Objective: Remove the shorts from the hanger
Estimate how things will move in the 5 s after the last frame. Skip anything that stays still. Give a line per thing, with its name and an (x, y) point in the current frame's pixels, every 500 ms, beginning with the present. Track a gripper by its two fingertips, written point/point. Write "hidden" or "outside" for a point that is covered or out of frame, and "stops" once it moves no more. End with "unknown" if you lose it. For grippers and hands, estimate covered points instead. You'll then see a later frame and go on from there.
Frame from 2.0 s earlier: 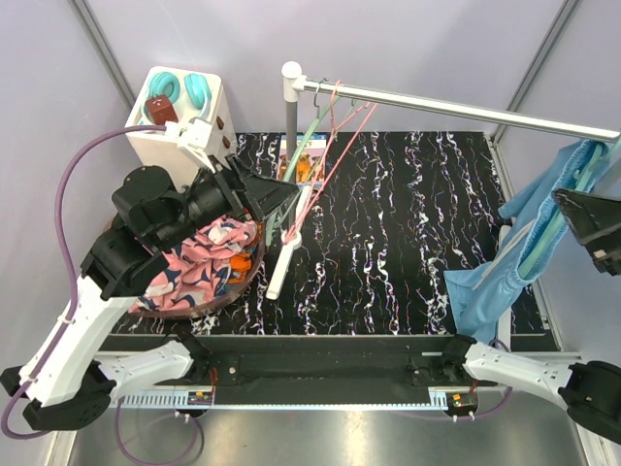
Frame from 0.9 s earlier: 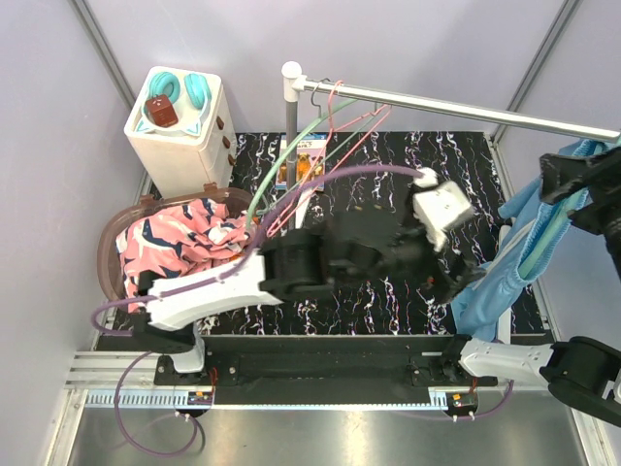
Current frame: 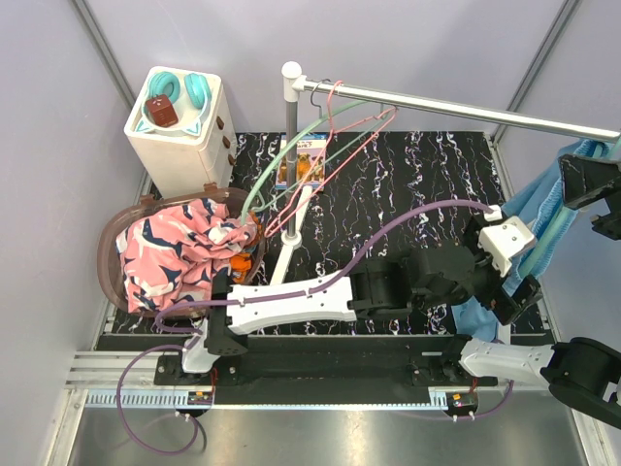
light blue shorts: (519, 245) (519, 245) (519, 241) (516, 247) (505, 243) (461, 241) (439, 235) (429, 230) (422, 231) (418, 230) (412, 234)
teal plastic hanger: (572, 202) (572, 202) (572, 200) (569, 199) (554, 196) (515, 176) (494, 164) (483, 161) (472, 161) (464, 162) (457, 174)
pink wire hanger: (330, 157) (328, 158) (332, 161) (337, 164) (336, 165) (342, 165) stops
pale green hanger: (309, 151) (307, 155) (307, 159) (313, 164) (313, 166) (320, 167) (326, 168) (329, 169) stops
robot's left gripper: (507, 252)/(541, 293) (512, 254)/(545, 292) (528, 247)/(546, 267) (525, 244)/(529, 249) (507, 226)/(512, 231) (472, 178)/(478, 183) (466, 158)/(472, 162) (458, 138)/(464, 143) (450, 149)/(455, 153) (442, 141)/(447, 146) (425, 153)/(429, 159)
robot's right gripper: (564, 150)/(601, 174) (563, 150)/(596, 173) (577, 149)/(606, 173) (579, 148)/(608, 171) (560, 147)/(593, 169) (542, 144)/(572, 170) (516, 144)/(541, 174) (526, 160)/(535, 196) (464, 141)/(469, 178) (478, 129)/(473, 165) (562, 167)/(544, 193)

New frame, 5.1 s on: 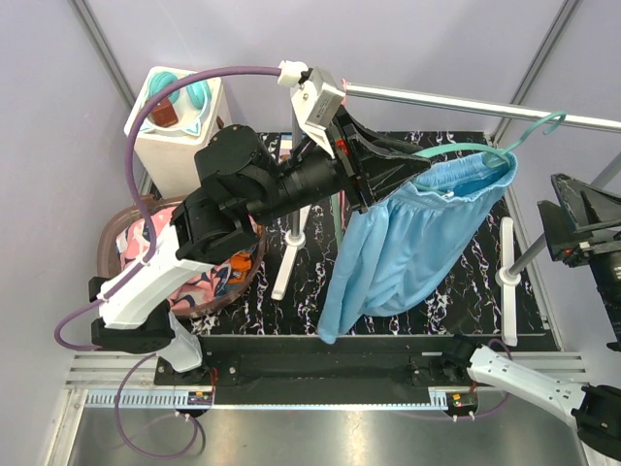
light blue shorts: (408, 238) (381, 274) (366, 280) (369, 273) (369, 264) (364, 261) (358, 256) (356, 296) (355, 304) stops
teal plastic hanger: (454, 175) (410, 229) (394, 227) (400, 218) (402, 208) (396, 201) (390, 196) (403, 183) (422, 186) (428, 191) (429, 195)
pink wire hanger: (343, 166) (342, 165) (339, 165) (338, 165) (338, 165) (337, 164) (335, 160) (349, 144) (342, 150) (335, 152) (337, 152)
pale green hanger: (333, 169) (327, 167) (325, 167) (327, 167) (327, 165) (325, 164) (319, 159) (328, 138) (322, 144) (317, 147) (319, 150)
robot's left gripper: (426, 151)/(430, 157) (393, 208)/(396, 213) (372, 207)/(375, 211) (379, 192)/(382, 195) (380, 174)/(382, 177) (371, 166)/(378, 171) (301, 170)/(327, 191) (313, 215)/(330, 225) (304, 251)/(317, 256) (278, 280)/(301, 293) (276, 311)/(307, 314)
robot's right gripper: (556, 169)/(540, 195) (456, 174)/(478, 189) (445, 188)/(471, 205) (431, 187)/(454, 202) (444, 180)/(445, 180) (445, 179)/(446, 179) (435, 175)/(435, 175) (442, 162)/(442, 162) (458, 162)/(458, 162) (465, 170)/(465, 171) (467, 174)/(468, 174)

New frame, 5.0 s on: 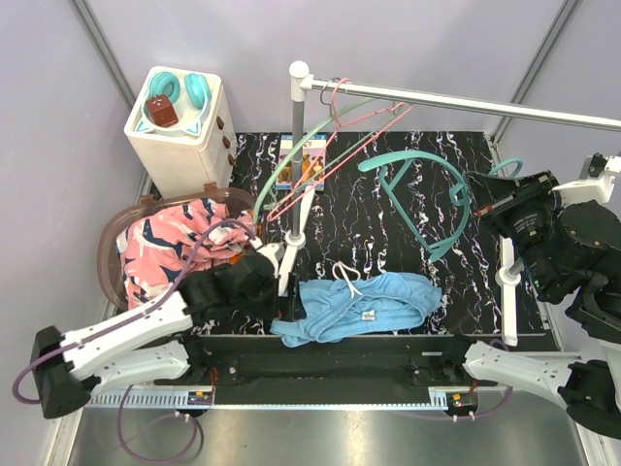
light blue shorts: (355, 307) (358, 309) (350, 305) (267, 217) (196, 170) (164, 224) (187, 256) stops
teal plastic hanger: (429, 194) (425, 202) (424, 205) (425, 208) (424, 209) (418, 206) (417, 227) (409, 280) (396, 284) (396, 262) (391, 239)
pink wire hanger: (337, 151) (335, 161) (340, 165) (344, 164) (346, 163) (344, 163) (341, 163) (341, 163) (334, 163) (333, 160) (335, 156)
pale green hanger: (319, 149) (319, 162) (328, 167) (340, 166) (347, 165) (344, 165) (339, 167) (331, 169) (318, 165) (317, 157) (320, 151)
robot's left gripper: (275, 311)/(305, 314) (296, 323)/(314, 327) (289, 297)/(289, 297) (219, 171)/(219, 171) (132, 107)/(133, 107) (143, 169)/(144, 169) (174, 231)/(201, 209) (226, 212)/(248, 201) (347, 217)/(357, 228) (403, 244)/(419, 253) (403, 255)/(403, 255)
robot's right gripper: (467, 173)/(468, 174) (461, 183)/(462, 184) (458, 185)/(459, 185) (459, 185)/(460, 185) (467, 179)/(468, 180) (453, 170)/(454, 170) (448, 186)/(448, 186) (422, 228)/(423, 227) (406, 229)/(406, 228) (417, 205)/(418, 204) (417, 189)/(428, 182)

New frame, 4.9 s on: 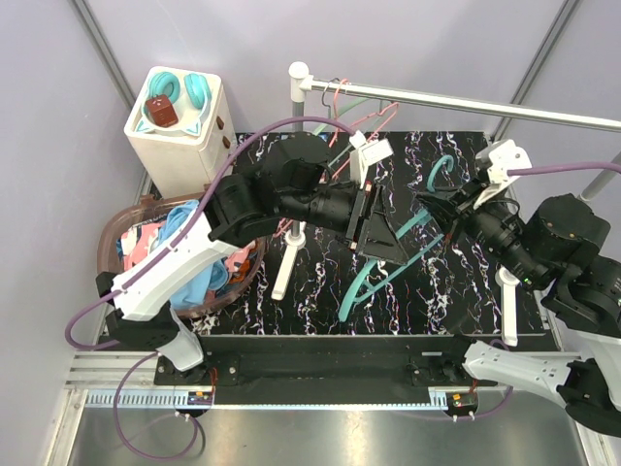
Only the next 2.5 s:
teal plastic hanger: (396, 249) (377, 207) (354, 162) (352, 161) (351, 164) (343, 157)
pale green hanger: (318, 151) (324, 148) (306, 158) (313, 156) (318, 153) (316, 150)
robot's left gripper: (403, 256)/(409, 258) (381, 232)/(382, 232) (373, 175)/(373, 175) (365, 172)/(366, 172) (336, 182)/(358, 176) (242, 188)/(265, 190)
robot's right gripper: (419, 188)/(419, 188) (426, 200)/(464, 191) (440, 198)/(475, 195) (421, 196)/(459, 194) (400, 211)/(433, 215) (400, 218)/(434, 229)

